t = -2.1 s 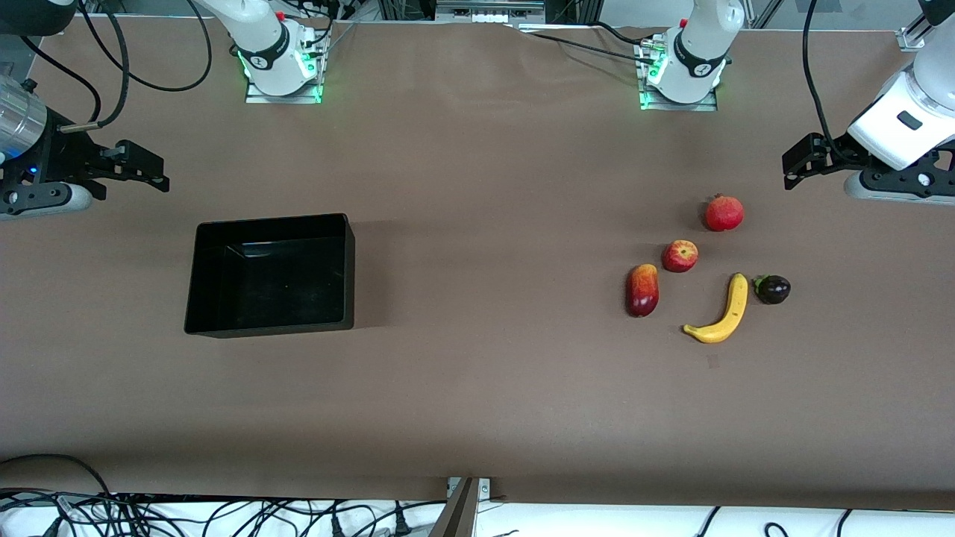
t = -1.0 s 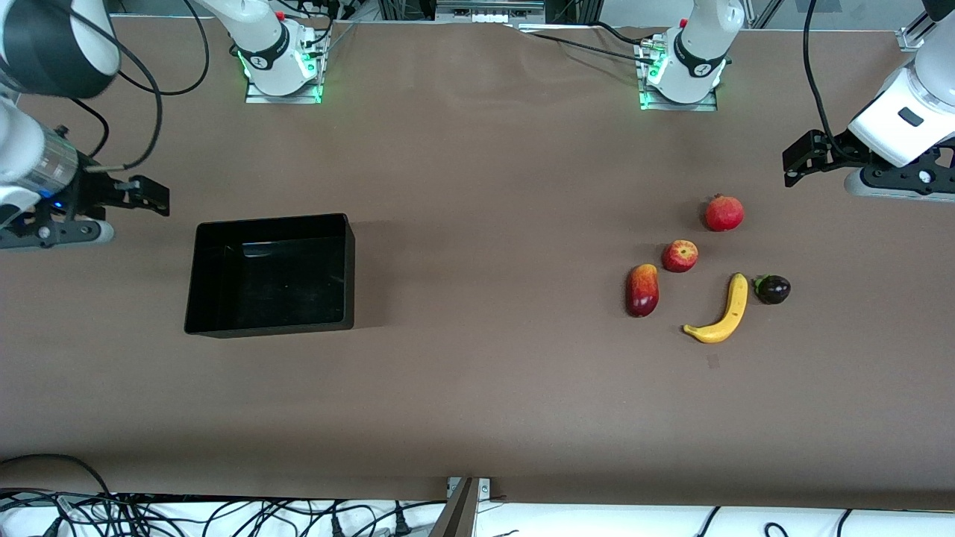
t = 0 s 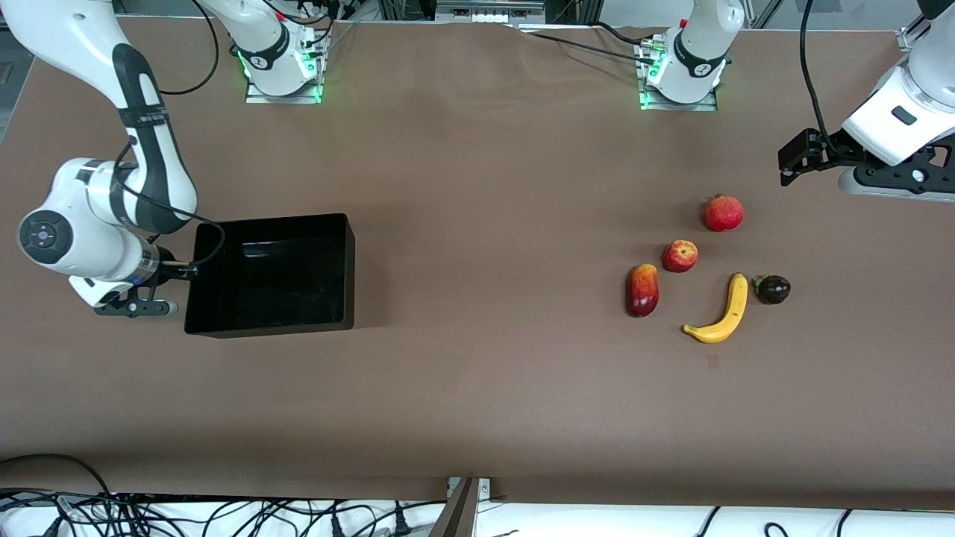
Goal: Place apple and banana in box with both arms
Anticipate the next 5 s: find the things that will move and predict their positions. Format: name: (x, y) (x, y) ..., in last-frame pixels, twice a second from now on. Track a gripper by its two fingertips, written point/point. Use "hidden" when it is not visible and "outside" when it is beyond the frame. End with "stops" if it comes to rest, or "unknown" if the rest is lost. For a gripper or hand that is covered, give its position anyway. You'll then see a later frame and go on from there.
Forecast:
black box: (270, 276) (273, 283) (277, 289) (351, 290) (494, 273) (551, 271) (562, 274) stops
robot's left gripper: (785, 181)/(850, 186) (785, 181)/(849, 186) (783, 180)/(847, 185) (782, 178)/(846, 184) (782, 178)/(847, 183) (782, 178)/(846, 183) (779, 171)/(842, 176) (734, 174)/(790, 182) (700, 226)/(748, 234) (669, 248)/(710, 256) (658, 247)/(696, 255)
robot's right gripper: (166, 275)/(208, 276) (188, 267)/(219, 269) (202, 275)/(205, 275) (255, 288)/(258, 287) (417, 261)/(419, 261) (472, 267)/(474, 266) (485, 264)/(487, 264) (477, 266)/(501, 265) (323, 260)/(375, 259) (164, 195)/(219, 191) (134, 171)/(190, 165)

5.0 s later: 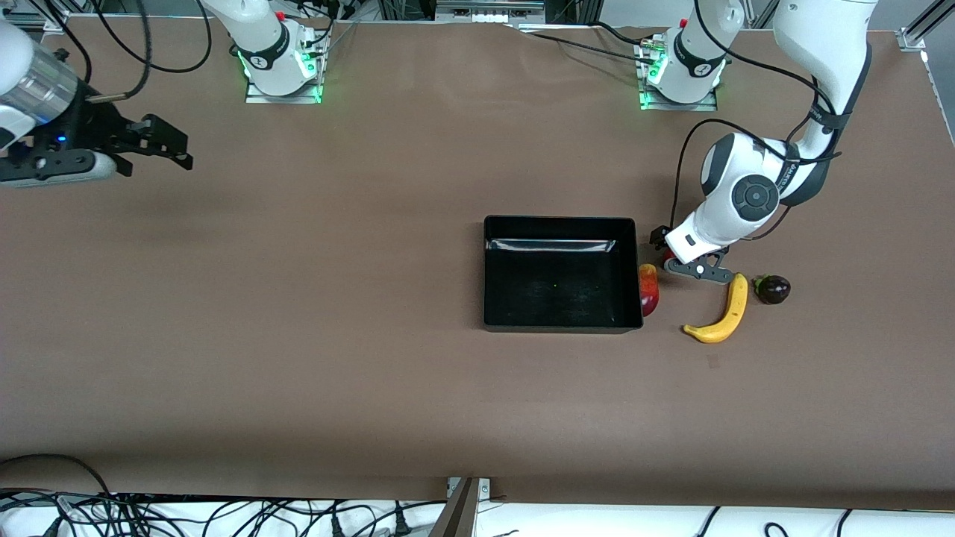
small red-yellow apple: (680, 255) (680, 255) hidden hidden hidden (594, 245) (594, 245) (594, 245) (594, 245) hidden hidden
yellow banana: (722, 313) (722, 313) (722, 313) (722, 313) (722, 313) (722, 313) (722, 312) (721, 310) (684, 300) (602, 281) (547, 273)
robot's left gripper: (658, 247)/(696, 255) (668, 252)/(697, 258) (622, 237)/(654, 240) (578, 242)/(607, 243) (573, 249)/(613, 248) (666, 269)/(714, 270) (719, 293)/(757, 314) (712, 302)/(735, 318) (725, 299)/(738, 308) (622, 264)/(638, 268) (551, 267)/(565, 270)
robot's right gripper: (132, 171)/(188, 165) (126, 175)/(183, 170) (110, 176)/(170, 172) stops

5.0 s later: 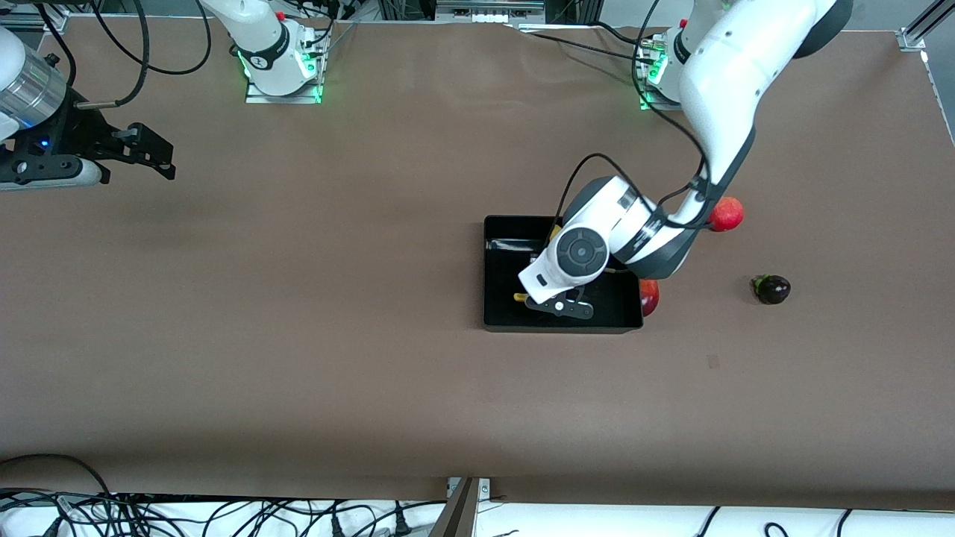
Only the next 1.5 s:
robot's left gripper: (552, 268)/(566, 270) (548, 278)/(575, 282) (678, 258)/(735, 257) (789, 212)/(852, 215)

